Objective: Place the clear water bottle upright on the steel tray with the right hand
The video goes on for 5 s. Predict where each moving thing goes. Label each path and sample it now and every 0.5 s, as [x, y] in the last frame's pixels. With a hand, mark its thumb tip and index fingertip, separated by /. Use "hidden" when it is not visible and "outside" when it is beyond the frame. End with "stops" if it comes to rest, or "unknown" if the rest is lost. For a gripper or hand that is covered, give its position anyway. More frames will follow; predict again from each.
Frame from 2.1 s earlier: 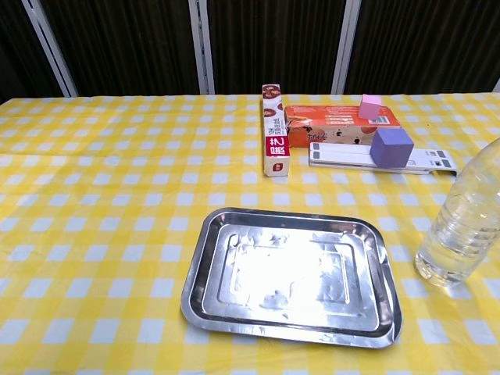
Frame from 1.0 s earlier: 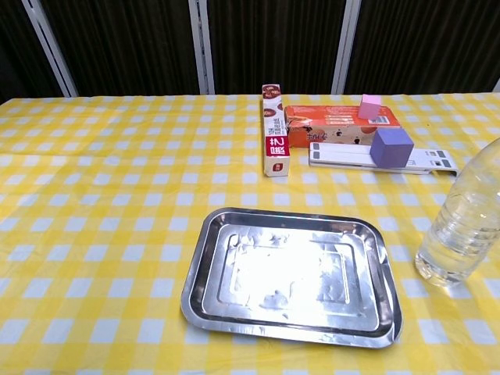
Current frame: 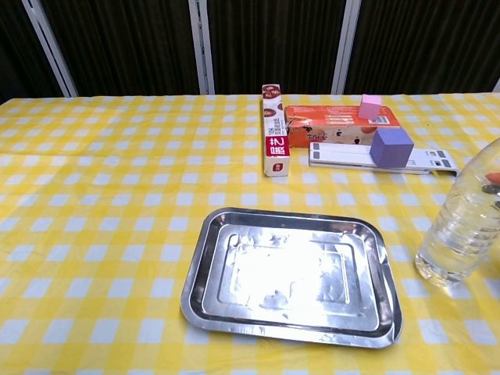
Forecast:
clear water bottle: [473, 211] [466, 206] [465, 207] [456, 182] [411, 160] [388, 162] [400, 130] [416, 74] [401, 154] [479, 4] [483, 27]
right robot hand: outside [469, 261]/[447, 180] [439, 239]/[426, 198] [416, 207]/[408, 183] [366, 193]/[359, 170] [344, 196]/[336, 177] [356, 160]/[344, 145] [371, 95]/[355, 85] [357, 185]/[347, 170] outside outside

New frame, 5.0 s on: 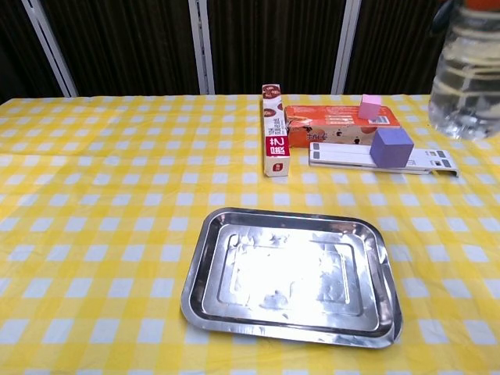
clear water bottle: [483, 27] [436, 106] [462, 125] [479, 178] [413, 120] [480, 105] [473, 167] [415, 148] [321, 169] [320, 192] [320, 209]
right robot hand: outside [386, 138]/[371, 125] [405, 140]/[391, 125] outside [366, 147]/[354, 130] [444, 114]/[434, 102] outside [369, 181]/[358, 162] [275, 201]/[274, 180] [276, 218]/[278, 196] [275, 232]/[278, 209]

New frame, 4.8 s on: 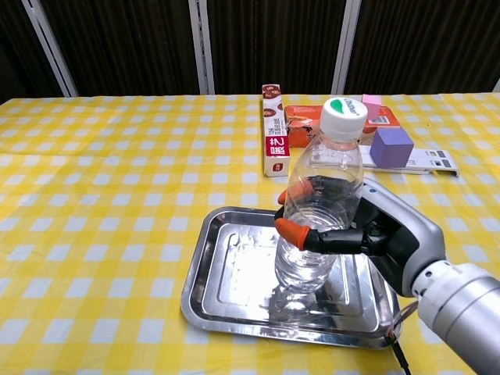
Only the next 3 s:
clear water bottle: [322, 200] [318, 223] [308, 228] [316, 230] stops
right robot hand: [275, 223]/[279, 201] [275, 245]/[277, 222] [259, 264]/[264, 203] [291, 293]/[287, 199] [433, 317]/[404, 203] [498, 348]/[491, 233] outside

